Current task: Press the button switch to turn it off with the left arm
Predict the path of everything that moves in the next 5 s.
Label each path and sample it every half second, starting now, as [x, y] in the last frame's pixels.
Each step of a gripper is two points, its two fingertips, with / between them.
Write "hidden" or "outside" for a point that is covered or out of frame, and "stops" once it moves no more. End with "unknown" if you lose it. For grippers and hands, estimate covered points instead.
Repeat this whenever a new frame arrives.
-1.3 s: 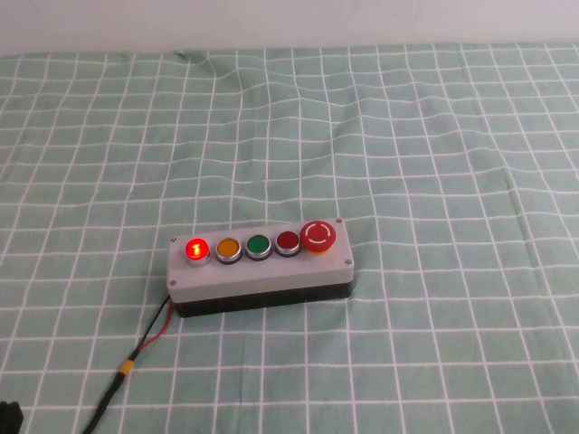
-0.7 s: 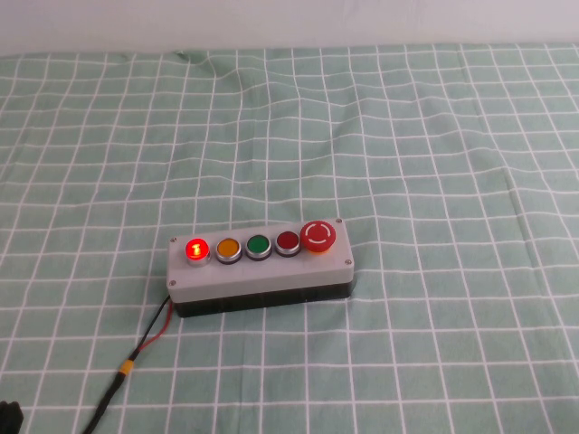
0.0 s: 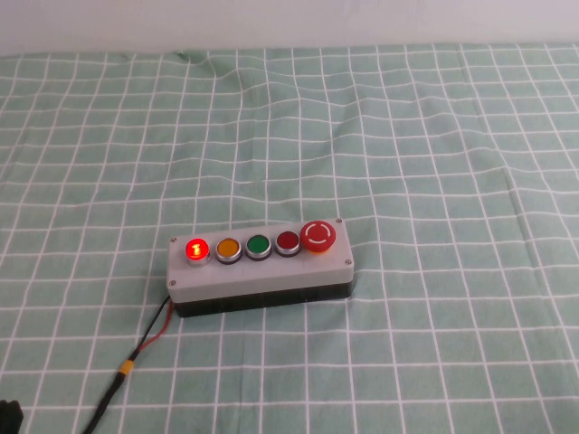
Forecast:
robot's left gripper: [13, 413]/[13, 413] outside outside outside outside outside [120, 204]/[120, 204] [195, 244]/[195, 244] [204, 246]/[204, 246] [199, 247]/[199, 247] [113, 183]/[113, 183]

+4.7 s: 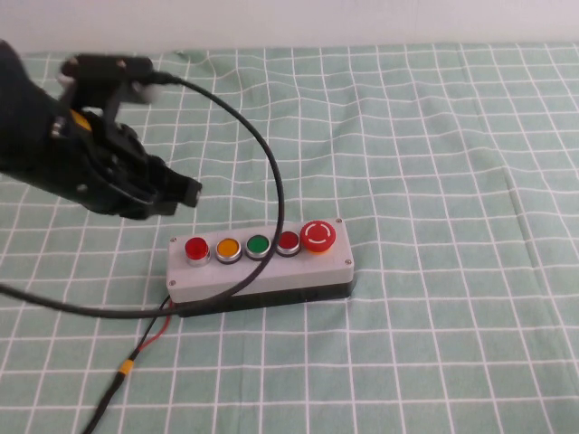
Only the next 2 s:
robot's left gripper: [173, 206]/[173, 206] [67, 243]/[67, 243] outside outside outside

